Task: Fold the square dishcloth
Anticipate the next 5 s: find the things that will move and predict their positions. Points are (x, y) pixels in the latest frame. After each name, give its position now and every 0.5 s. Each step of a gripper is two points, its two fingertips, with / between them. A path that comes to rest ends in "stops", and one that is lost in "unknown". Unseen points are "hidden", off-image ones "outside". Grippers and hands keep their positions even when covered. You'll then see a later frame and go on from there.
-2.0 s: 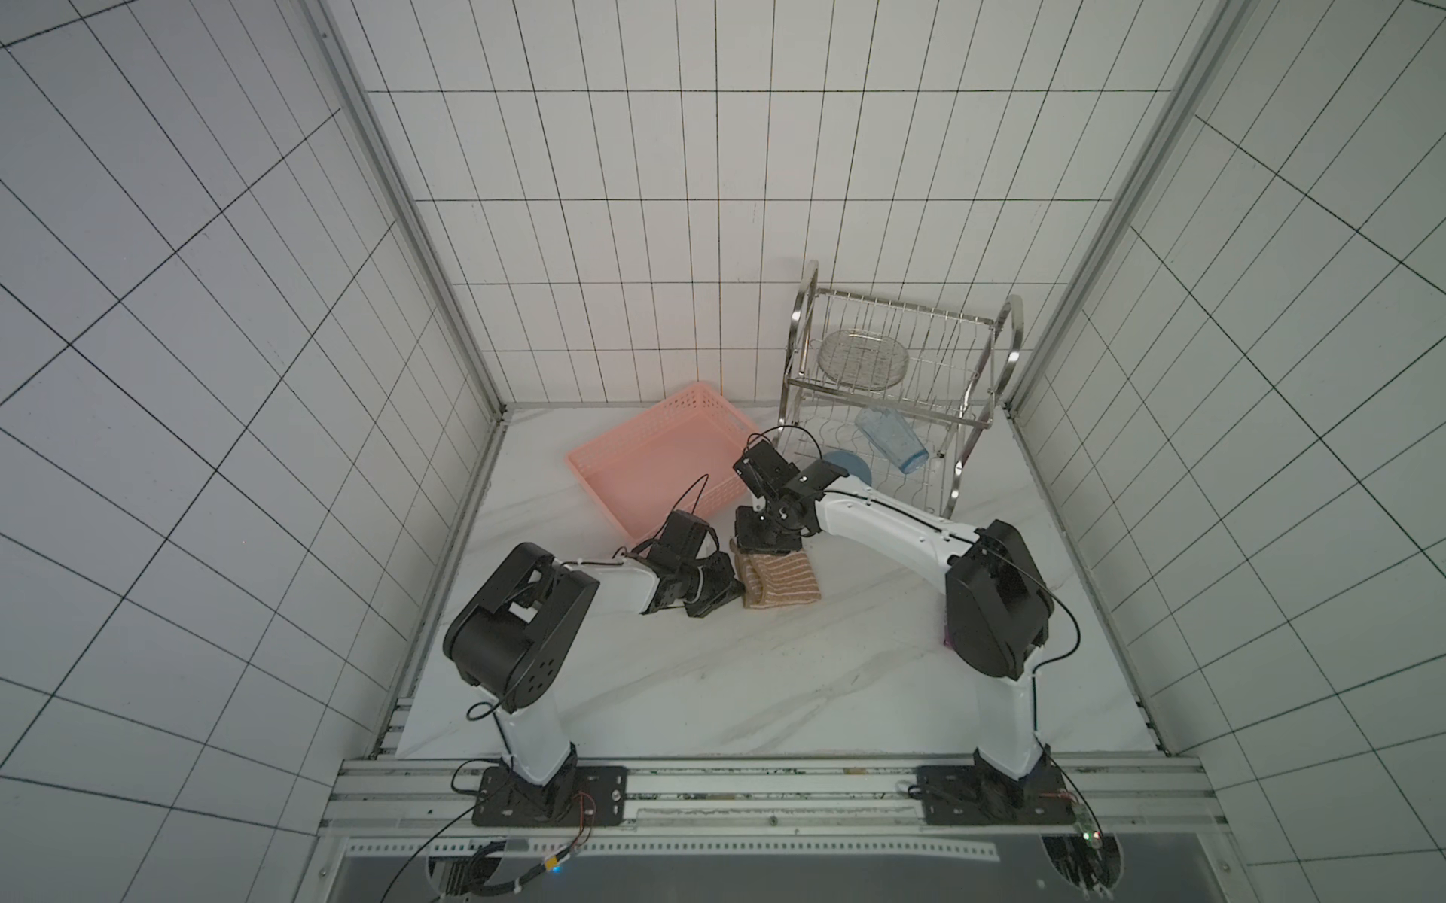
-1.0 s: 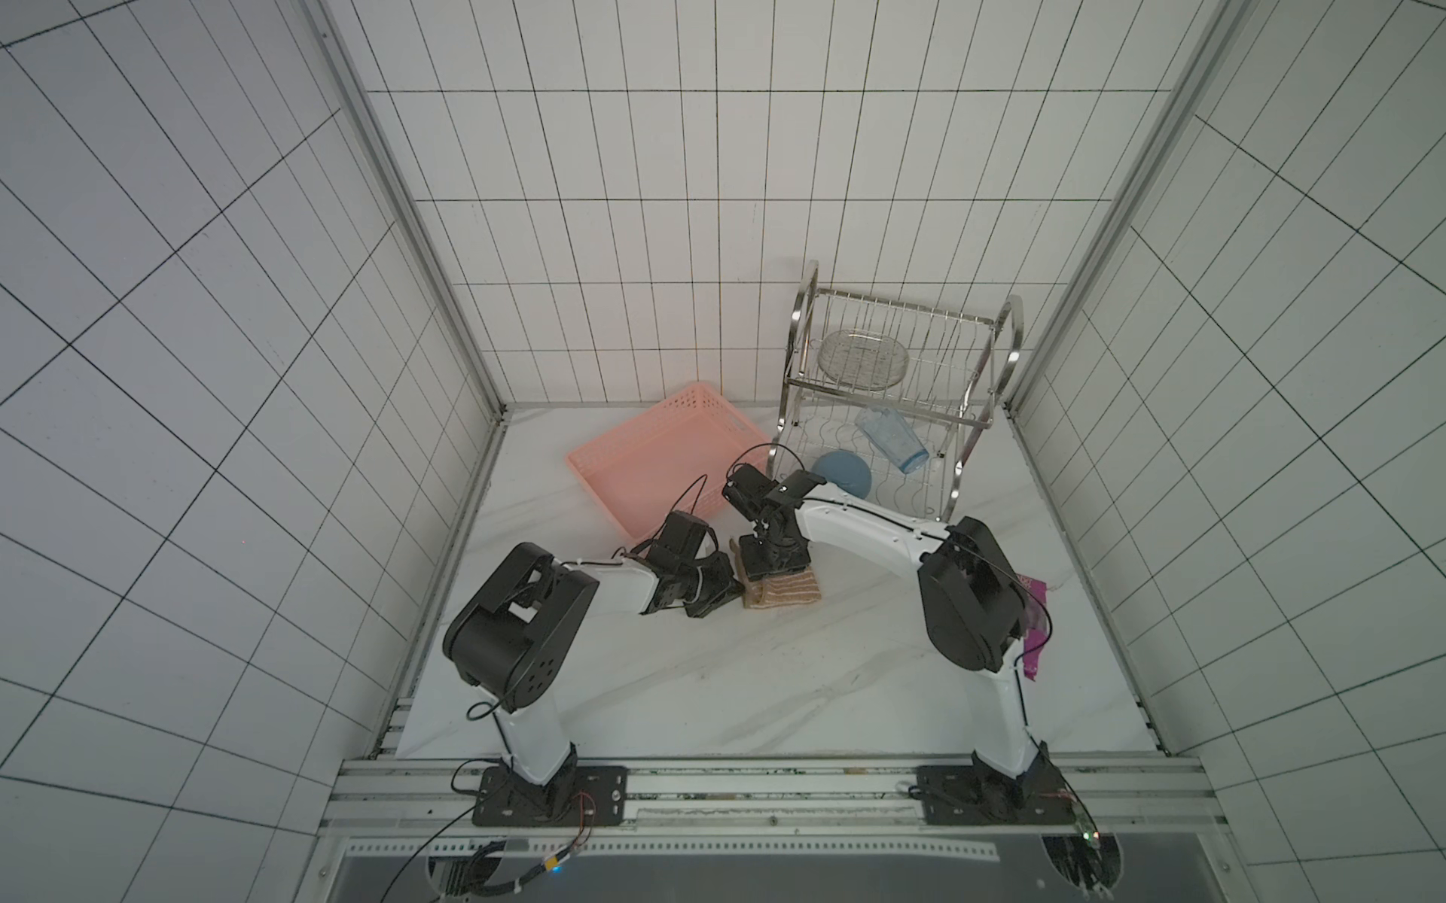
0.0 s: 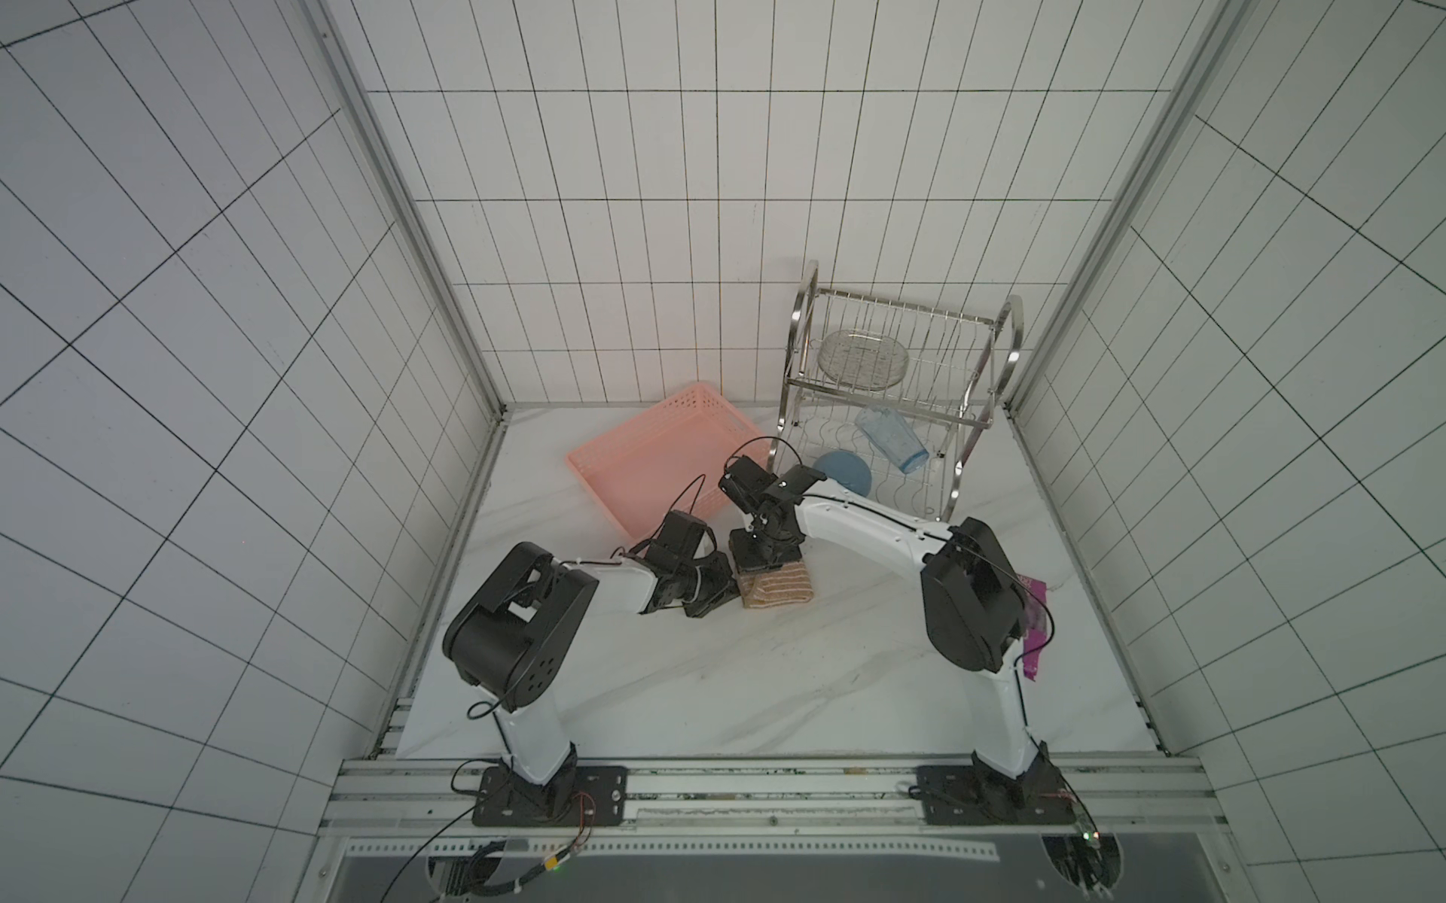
robot's left gripper: (741, 591)/(741, 591) (743, 590)/(743, 589) (722, 595)/(727, 591) (704, 589)/(711, 584) (759, 557)/(767, 555) (762, 574)/(769, 572) (763, 575)/(769, 573) (777, 571)/(784, 570) (751, 600)/(756, 599) (747, 592)/(758, 589) (712, 573)/(734, 561)
robot's right gripper: (751, 570)/(752, 570) (753, 574)/(755, 574) (754, 572)/(766, 571) (760, 549)/(774, 548) (808, 559)/(813, 561) (793, 559)/(798, 561) (788, 572)/(793, 574) (788, 573)/(793, 575) (788, 573)/(793, 575) (784, 567)/(792, 569) (777, 561)/(785, 564)

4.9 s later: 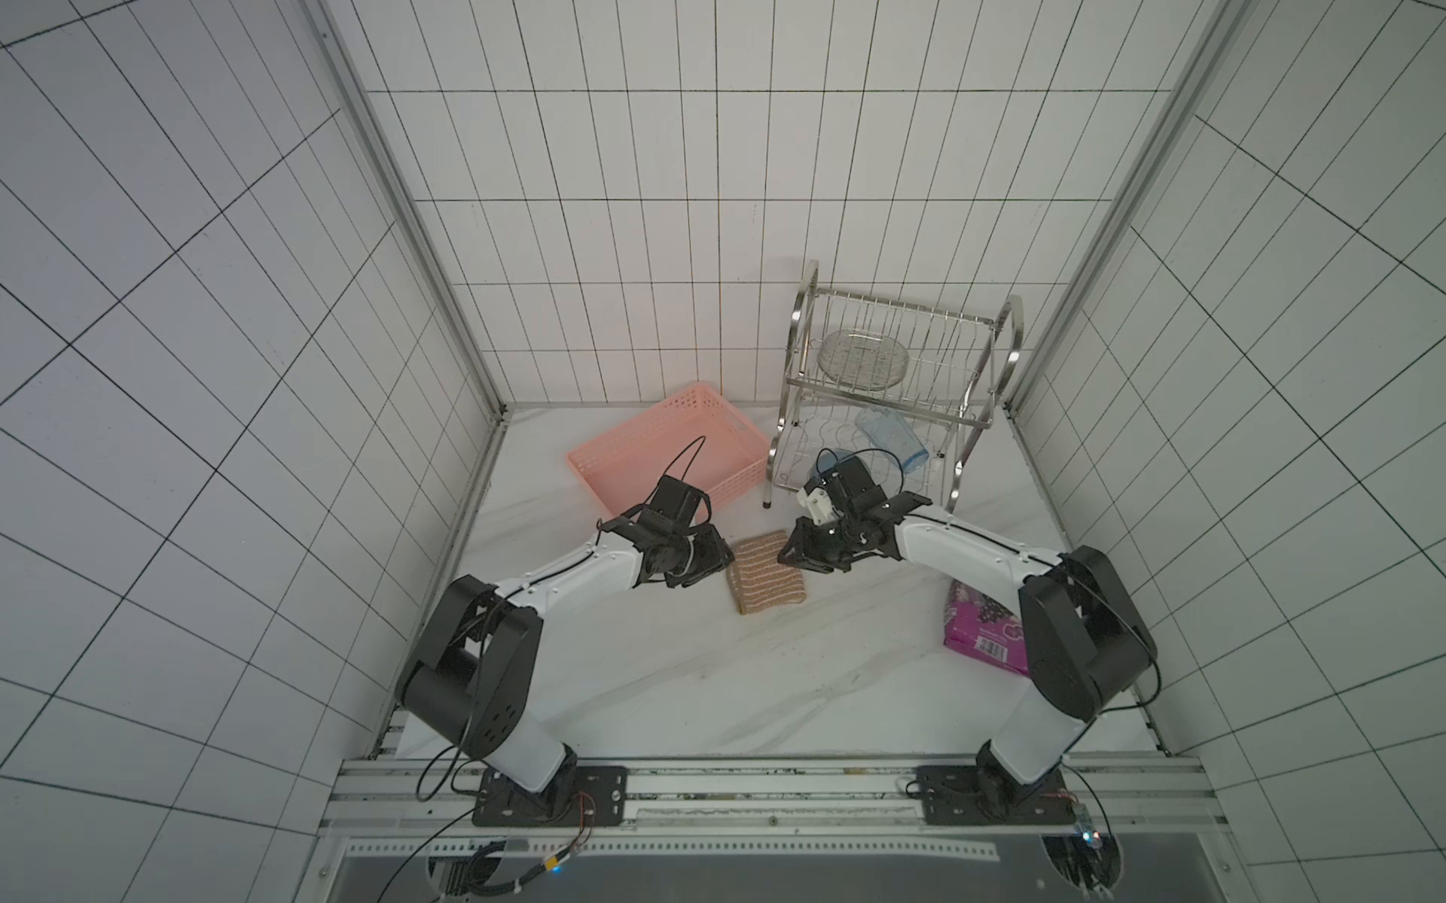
robot's left gripper: (713, 568)/(733, 559) (720, 588)/(746, 573) (736, 580)/(744, 575) (738, 577)/(739, 577) (742, 565)/(743, 564) (735, 575)/(736, 575) (734, 577)/(735, 577) (735, 577)/(735, 577) (735, 578)/(736, 577) (729, 580)/(744, 572) (686, 542)/(727, 521)
robot's right gripper: (777, 559)/(785, 562) (778, 569)/(787, 571) (783, 576)/(791, 578) (786, 582)/(794, 584) (788, 580)/(796, 582) (786, 581)/(794, 583) (790, 589)/(795, 591) (784, 554)/(790, 556) (780, 545)/(786, 546) (786, 533)/(800, 537) (856, 530)/(909, 540)

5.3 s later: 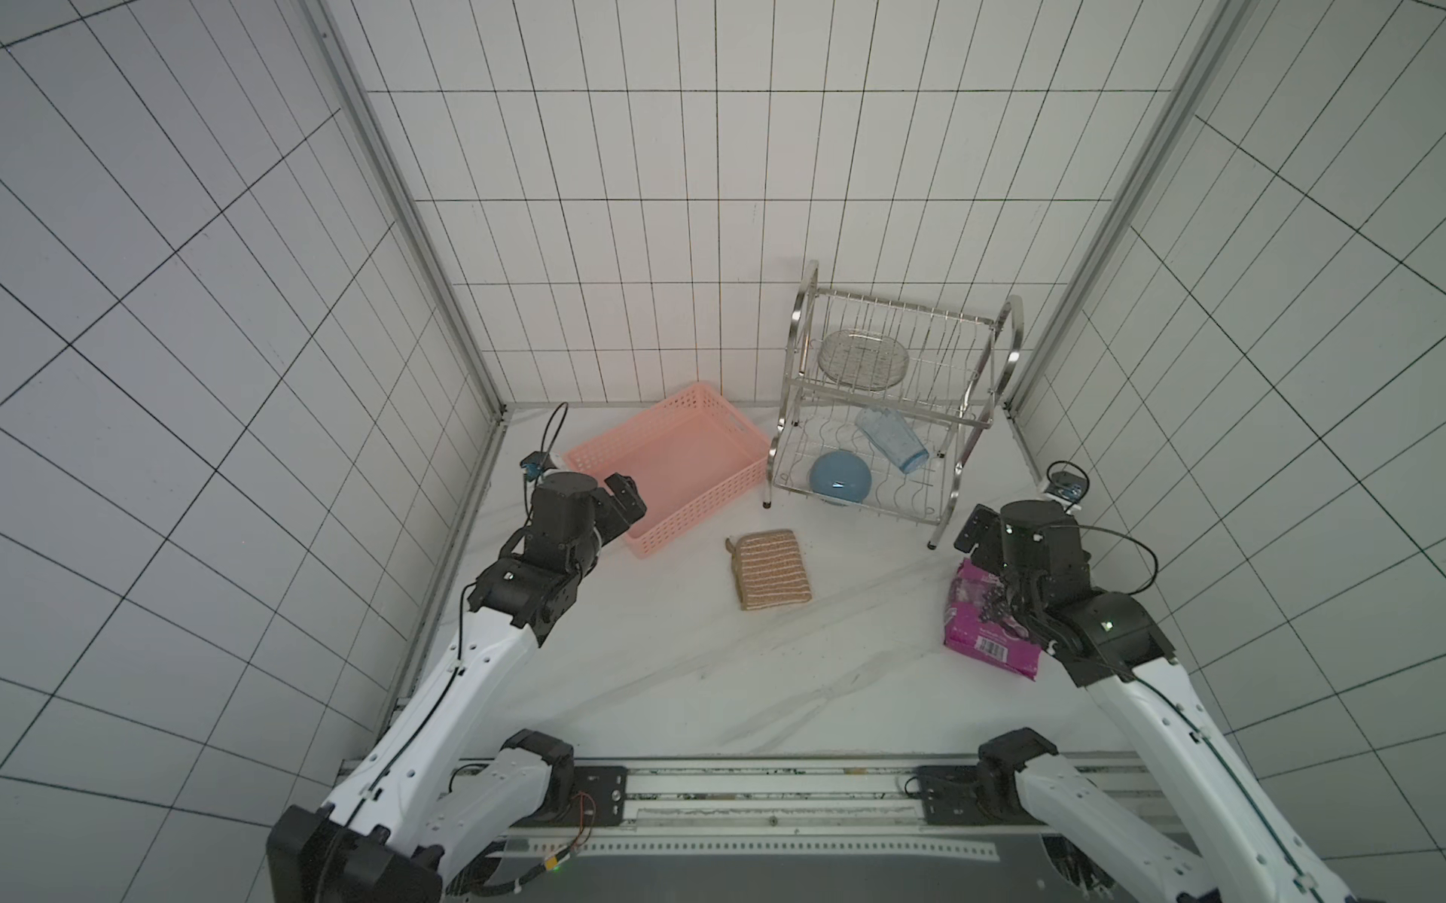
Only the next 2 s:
robot's left gripper: (581, 516)/(629, 482) (487, 534)/(535, 494) (497, 516)/(552, 492) (509, 517)/(564, 498) (545, 518)/(596, 507)
robot's right gripper: (977, 514)/(1044, 543) (1028, 554)/(1091, 589) (995, 526)/(1052, 552) (973, 524)/(1027, 544) (959, 519)/(1012, 533)

